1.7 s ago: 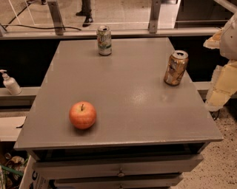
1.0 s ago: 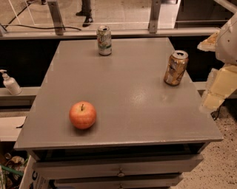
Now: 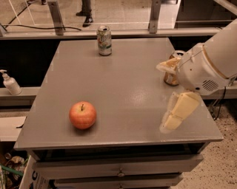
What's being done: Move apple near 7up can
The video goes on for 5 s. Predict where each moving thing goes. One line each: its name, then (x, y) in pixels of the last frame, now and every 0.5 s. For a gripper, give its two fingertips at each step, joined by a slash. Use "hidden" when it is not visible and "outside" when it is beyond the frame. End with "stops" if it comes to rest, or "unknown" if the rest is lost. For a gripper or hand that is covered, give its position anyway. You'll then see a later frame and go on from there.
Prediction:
red apple: (83, 115) (83, 115) (83, 115) (83, 115) (83, 115) (83, 115) (83, 114) (83, 112) (86, 107) (91, 92) (93, 80)
robot gripper with yellow fingers: (157, 67)/(164, 131) (143, 73)/(150, 136) (132, 78)/(135, 139) (120, 82)/(120, 141) (108, 87)/(105, 143) (99, 90)/(94, 144) (88, 96)/(84, 136) (81, 100)/(78, 126) (84, 96)/(80, 120) (90, 81)/(85, 104) (93, 70)/(88, 93)

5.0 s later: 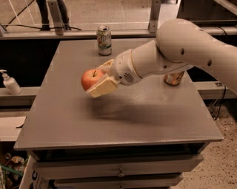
red apple: (93, 80) (96, 71) (100, 61) (99, 53) (99, 46) (103, 46) (104, 48) (104, 52) (105, 53) (107, 54) (107, 55)
robot gripper with yellow fingers: (93, 70)/(88, 93) (96, 61)/(90, 81) (99, 52)/(92, 70) (100, 45)/(91, 61) (101, 39)/(91, 53) (104, 38)/(95, 52) (105, 41)/(96, 55) (105, 44)/(97, 58) (107, 45)/(98, 59) (110, 45)/(100, 63) (117, 41)/(98, 70)

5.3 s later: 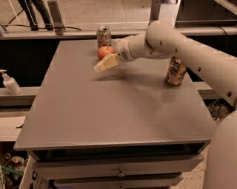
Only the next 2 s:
robot gripper with yellow fingers: (115, 40)/(96, 69) (114, 41)/(93, 72) (116, 45)/(94, 79) (119, 52)/(98, 91) (116, 58)/(101, 102)

